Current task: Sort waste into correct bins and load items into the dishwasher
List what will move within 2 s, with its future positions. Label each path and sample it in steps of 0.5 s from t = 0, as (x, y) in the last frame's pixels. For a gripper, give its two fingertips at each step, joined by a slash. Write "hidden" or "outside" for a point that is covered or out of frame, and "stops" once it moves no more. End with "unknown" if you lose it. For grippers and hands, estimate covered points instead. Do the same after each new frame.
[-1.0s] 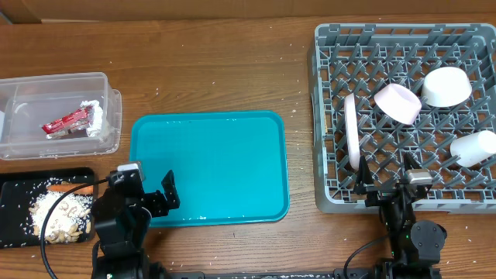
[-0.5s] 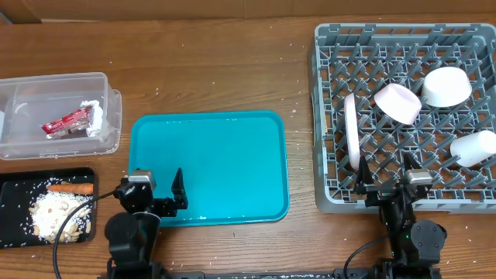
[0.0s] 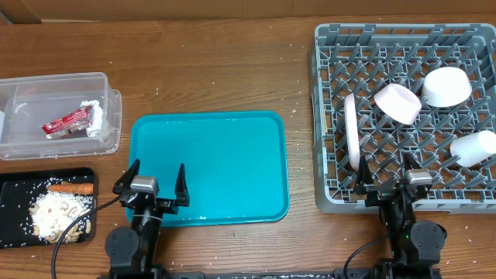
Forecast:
robot's left gripper: (140, 161)/(182, 165) (136, 160)/(179, 165) (129, 164)/(172, 164) stops

